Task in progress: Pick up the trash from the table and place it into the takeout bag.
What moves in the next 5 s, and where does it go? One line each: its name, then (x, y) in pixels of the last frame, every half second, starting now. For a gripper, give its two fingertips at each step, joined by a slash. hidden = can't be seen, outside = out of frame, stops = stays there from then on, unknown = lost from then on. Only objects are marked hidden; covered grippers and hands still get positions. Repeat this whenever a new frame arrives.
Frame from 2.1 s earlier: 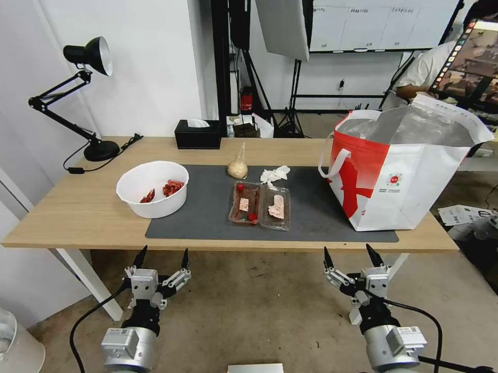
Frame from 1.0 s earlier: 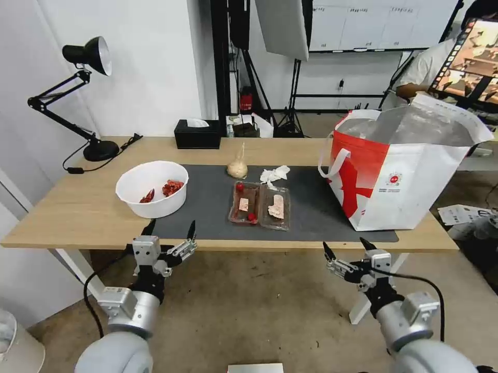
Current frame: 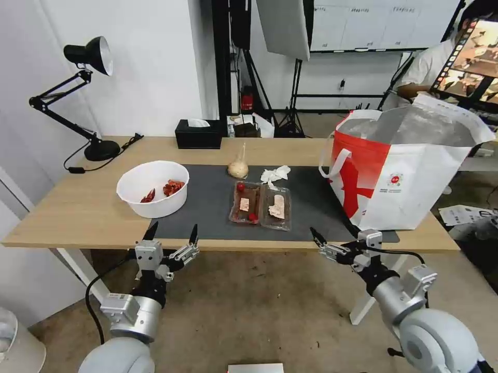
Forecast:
clear plastic clamshell food box: (260, 205) (260, 205) (260, 205) (260, 205) (260, 205) (261, 204) (261, 198) (253, 197) (249, 199) stops
robot's left gripper: (156, 224)/(196, 226) (155, 226)/(196, 227) (152, 226)/(193, 227) (141, 235)/(183, 235) (141, 245)/(183, 245) (140, 244)/(182, 244) (140, 245)/(182, 244) (139, 245)/(181, 244) (138, 240)/(179, 238) (150, 235)/(184, 226) (165, 235)/(193, 221)
robot's right gripper: (345, 222)/(313, 229) (343, 223)/(311, 230) (340, 225)/(308, 231) (283, 228)/(269, 202) (272, 234)/(257, 208) (275, 231)/(261, 204) (284, 208)/(267, 186) (251, 190)/(230, 172) (255, 184)/(234, 165) (235, 164)/(222, 174) (232, 179)/(229, 182)

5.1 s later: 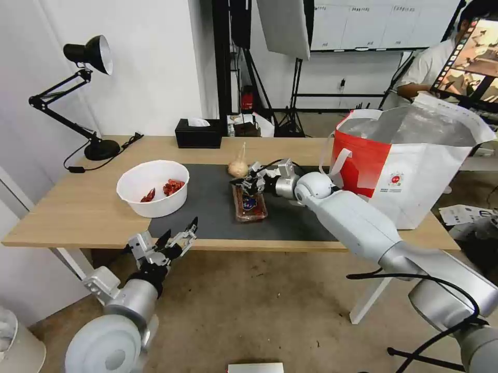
clear plastic clamshell food box: (249, 200) (249, 200) (250, 200) (251, 200) (251, 200) (251, 200) (251, 200) (251, 198) (250, 194) (248, 190) (240, 136)
robot's left gripper: (168, 233)/(195, 219) (181, 230)/(206, 216) (200, 219)/(222, 206) (216, 211)/(238, 199) (225, 212)/(245, 197) (231, 211)/(250, 195) (236, 211)/(254, 197) (242, 207)/(249, 201) (246, 205)/(246, 205) (241, 196)/(241, 196) (218, 154)/(218, 154)
robot's right gripper: (232, 181)/(231, 182) (239, 184)/(239, 184) (241, 185)/(241, 185) (243, 182)/(243, 182) (243, 183)/(243, 183) (243, 182)/(243, 182) (243, 182)/(243, 182) (243, 182)/(242, 182) (244, 182)/(244, 182) (260, 147)/(256, 148) (316, 166)/(295, 172)

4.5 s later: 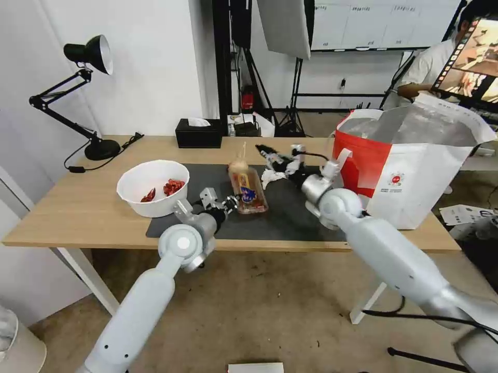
clear plastic clamshell food box: (248, 190) (240, 136) (271, 100) (360, 91) (411, 91) (406, 100) hidden hidden hidden hidden hidden
robot's left gripper: (241, 196)/(241, 196) (218, 154)/(218, 154) (257, 85)/(258, 85) (386, 63)/(386, 63) (386, 107)/(386, 107) (384, 103)/(394, 113) (334, 96)/(365, 117) (211, 155)/(245, 167) (167, 218)/(205, 225) (166, 236)/(203, 243) (165, 242)/(202, 249)
robot's right gripper: (260, 147)/(256, 148) (316, 166)/(295, 172) (345, 216)/(313, 225) (351, 236)/(317, 242) (349, 235)/(315, 241) (350, 236)/(316, 242) (364, 237)/(328, 241) (361, 237)/(326, 241) (366, 238)/(330, 242) (369, 243)/(332, 246) (366, 250)/(329, 252)

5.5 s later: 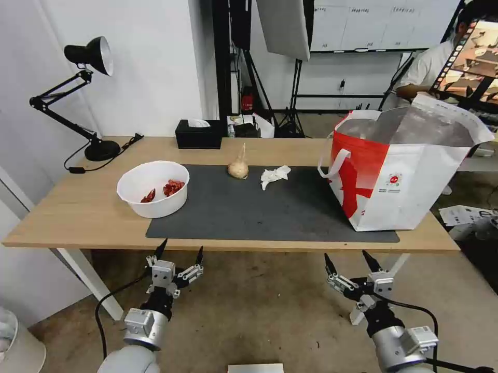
crumpled white tissue: (275, 176) (275, 176) (275, 176) (275, 176) (275, 175) (274, 175) (274, 174) (279, 155) hidden hidden hidden
robot's left gripper: (165, 241)/(202, 248) (164, 238)/(201, 245) (153, 238)/(191, 244) (149, 243)/(187, 248) (147, 242)/(186, 246) (149, 242)/(187, 247) (150, 242)/(188, 247) (150, 240)/(188, 245) (152, 240)/(191, 245) (156, 239)/(195, 244) (156, 237)/(195, 242)
robot's right gripper: (364, 252)/(327, 255) (328, 234)/(299, 234) (298, 181)/(270, 178) (293, 166)/(267, 164) (291, 170)/(266, 169) (289, 177)/(271, 175) (282, 176)/(279, 176) (281, 164)/(281, 164) (329, 103)/(329, 103) (397, 102)/(397, 102) (409, 116)/(389, 113)

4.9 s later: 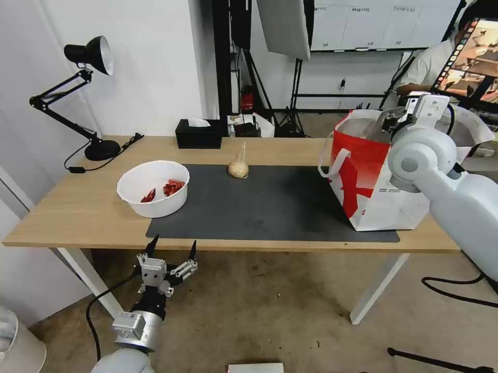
robot's left gripper: (157, 237)/(196, 242) (156, 233)/(196, 238) (140, 240)/(182, 242) (146, 247)/(187, 250) (148, 248)/(188, 252) (148, 249)/(188, 253) (151, 246)/(190, 250) (151, 244)/(190, 249) (146, 247)/(186, 252) stops
robot's right gripper: (407, 115)/(391, 113) (385, 114)/(351, 108) (339, 187)/(305, 195) (344, 249)/(310, 254) (344, 249)/(310, 254) (343, 249)/(309, 254) (331, 236)/(299, 240) (289, 162)/(263, 165) (253, 147)/(229, 151) (250, 162)/(227, 170) (246, 166)/(230, 171)

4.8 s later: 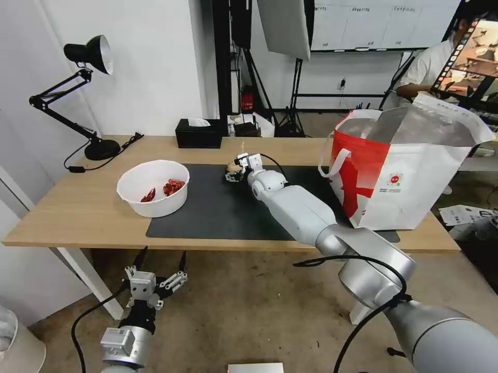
beige onion-shaped food scrap: (237, 166) (238, 162) (252, 146) (337, 104) (384, 102) (393, 113) hidden hidden hidden hidden hidden
robot's right gripper: (247, 165)/(227, 172) (241, 168)/(233, 171) (252, 152)/(250, 153) (347, 103)/(345, 103) (390, 114)/(384, 114) (410, 111)/(379, 113) (410, 117)/(367, 118) (347, 123)/(312, 129) (355, 205)/(322, 215) (363, 240)/(329, 245) (359, 243)/(326, 248)

